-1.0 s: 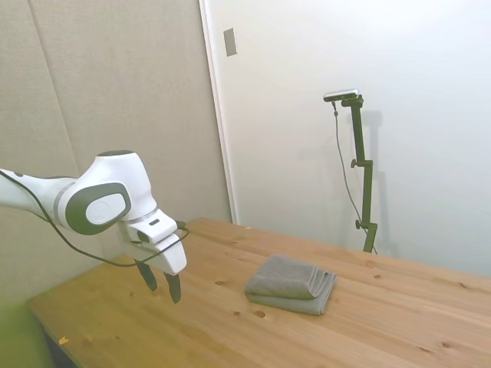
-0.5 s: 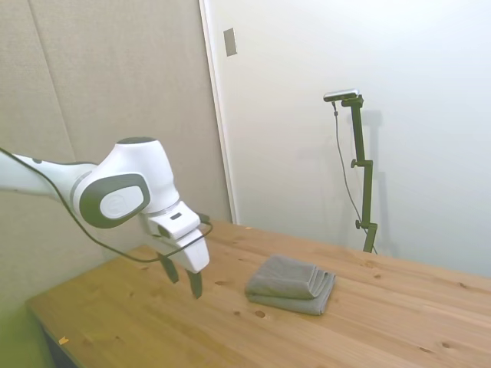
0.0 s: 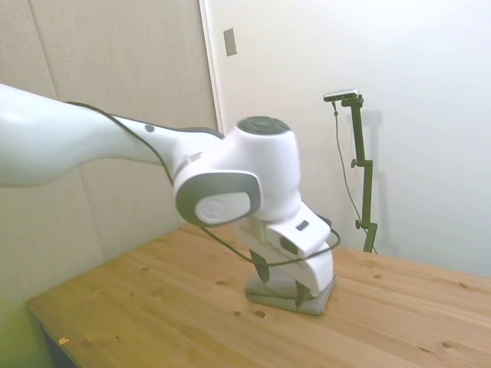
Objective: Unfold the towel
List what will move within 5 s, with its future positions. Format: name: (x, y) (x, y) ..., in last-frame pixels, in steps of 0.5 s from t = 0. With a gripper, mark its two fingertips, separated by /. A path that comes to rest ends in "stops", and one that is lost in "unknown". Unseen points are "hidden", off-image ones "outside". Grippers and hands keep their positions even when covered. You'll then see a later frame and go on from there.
gray towel: (290, 284) (290, 284) (290, 284) (290, 284) (290, 284) (290, 284) (290, 284) (290, 283) (285, 278) (274, 276) (267, 282)
gripper: (300, 304)/(269, 280) (305, 306)/(275, 282) (323, 299)/(296, 274) (327, 301)/(302, 276) (312, 295)/(288, 272) (313, 298)/(289, 275) (308, 293)/(295, 281) (302, 286)/(298, 281) (269, 246)/(269, 246) (232, 237)/(232, 237) (209, 254)/(209, 254)

